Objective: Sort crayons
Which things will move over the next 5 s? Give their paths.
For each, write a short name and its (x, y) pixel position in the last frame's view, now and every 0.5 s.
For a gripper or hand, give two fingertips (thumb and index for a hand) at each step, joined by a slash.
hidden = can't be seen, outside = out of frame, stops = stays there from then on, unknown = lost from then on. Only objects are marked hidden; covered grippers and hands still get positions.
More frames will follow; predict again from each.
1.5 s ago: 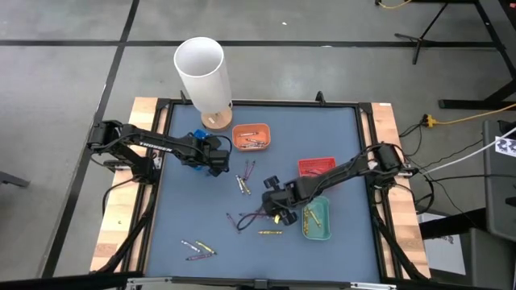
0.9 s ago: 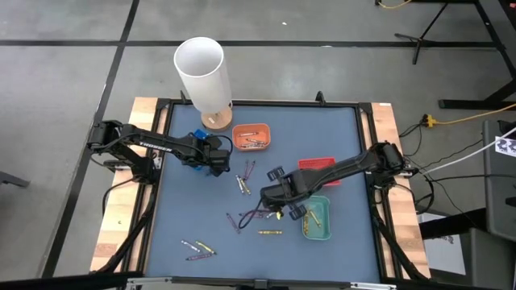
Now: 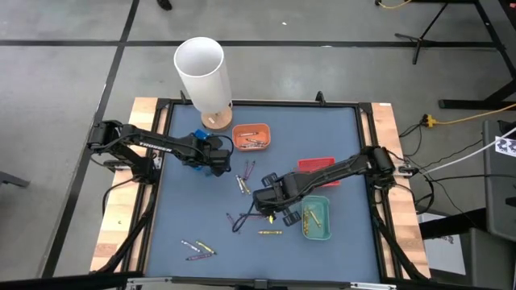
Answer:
robot's right gripper: (276, 203)/(276, 202) (277, 207)/(274, 202) (271, 205)/(268, 200) (269, 203)/(267, 198) (265, 205)/(262, 200) (268, 210)/(265, 205) (266, 206)/(264, 200) (267, 207)/(264, 202) stops

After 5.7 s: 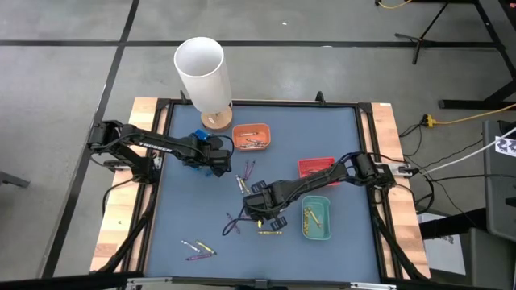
robot's left gripper: (210, 151)/(213, 154) (210, 151)/(213, 154) (210, 151)/(214, 154) (211, 151)/(215, 154) (212, 151)/(216, 154) (214, 151)/(218, 154) (232, 153)/(235, 156) (244, 170)/(247, 172) (242, 187)/(245, 189) (241, 185)/(244, 187) (237, 187)/(241, 189)
robot's right gripper: (265, 211)/(263, 206) (265, 211)/(262, 207) (267, 209)/(266, 208) (279, 203)/(279, 202) (291, 183)/(291, 183) (314, 168)/(314, 167) (319, 170)/(319, 169) (319, 173)/(318, 167) (318, 174)/(316, 168) stops

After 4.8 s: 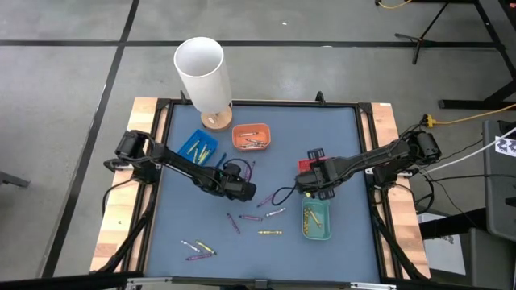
robot's left gripper: (239, 186)/(243, 187) (236, 188)/(239, 189) (237, 188)/(237, 188) (241, 185)/(241, 185) (252, 152)/(252, 152) (246, 136)/(246, 137) (245, 135)/(247, 137) (246, 137)/(249, 141) (246, 155)/(248, 160) (236, 184)/(238, 189) (235, 187)/(236, 193)
robot's right gripper: (316, 174)/(315, 168) (315, 175)/(313, 169) (315, 175)/(313, 169) (315, 175)/(313, 169) (312, 175)/(311, 169) (312, 175)/(311, 169) (312, 175)/(311, 169) (309, 175)/(307, 169) (283, 179)/(280, 173) (267, 175)/(264, 169) (258, 172)/(256, 166)

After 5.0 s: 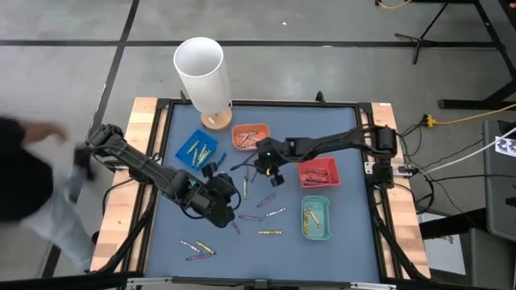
purple crayon: (256, 172) (256, 172) (256, 172) (256, 172) (256, 173) (269, 172) hidden hidden hidden hidden hidden
person's hand: (61, 135)/(62, 144) (97, 66)/(95, 75) outside outside outside outside outside outside outside outside outside
robot's left gripper: (235, 187)/(236, 193) (235, 185)/(237, 190) (235, 185)/(237, 190) (235, 185)/(237, 190) (235, 183)/(237, 189) (235, 184)/(237, 189) (234, 184)/(237, 189) (227, 181)/(230, 185) (227, 178)/(231, 181) (226, 178)/(230, 181) (223, 188)/(227, 190)
robot's right gripper: (258, 172)/(256, 166) (257, 175)/(255, 170) (261, 177)/(259, 172) (261, 177)/(260, 173) (260, 175)/(260, 174) (277, 172)/(276, 171) (299, 177)/(299, 175) (324, 176)/(323, 174) stops

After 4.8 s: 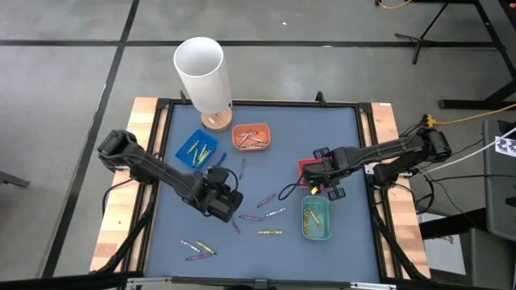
robot's left gripper: (223, 185)/(228, 187) (222, 190)/(227, 192) (220, 193)/(225, 194) (220, 194)/(224, 195) (219, 197)/(223, 198) (220, 198)/(223, 198) (221, 198)/(222, 198) (220, 198)/(221, 198) (216, 185)/(216, 185) (199, 160)/(200, 161) (201, 148)/(202, 149)
robot's right gripper: (325, 179)/(323, 173) (325, 179)/(323, 173) (325, 179)/(323, 174) (324, 179)/(322, 174) (323, 179)/(322, 174) (323, 179)/(322, 174) (323, 179)/(322, 174) (323, 179)/(322, 174) (323, 179)/(322, 174) (323, 179)/(322, 174) (314, 180)/(313, 175)

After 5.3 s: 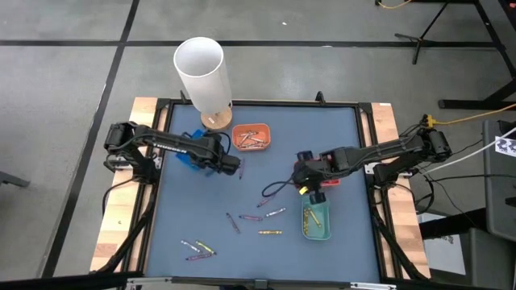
white crayon: (275, 213) (275, 213) (275, 213) (275, 213) (275, 213) (275, 213) (275, 213) hidden hidden hidden (253, 135)
robot's left gripper: (199, 148)/(200, 149) (187, 154)/(190, 156) (195, 155)/(198, 157) (198, 156)/(201, 158) (200, 157)/(203, 159) (201, 157)/(204, 159) (200, 157)/(203, 159) (201, 154)/(205, 156) (205, 165)/(208, 168) (203, 201)/(207, 204) (199, 224)/(201, 228)
robot's right gripper: (301, 185)/(300, 179) (282, 193)/(280, 187) (280, 205)/(279, 199) (281, 216)/(279, 211) (280, 213)/(279, 208) (280, 213)/(279, 208) (280, 211)/(280, 210) (272, 213)/(272, 212) (265, 188)/(265, 187) (264, 155)/(264, 154) (258, 134)/(258, 133)

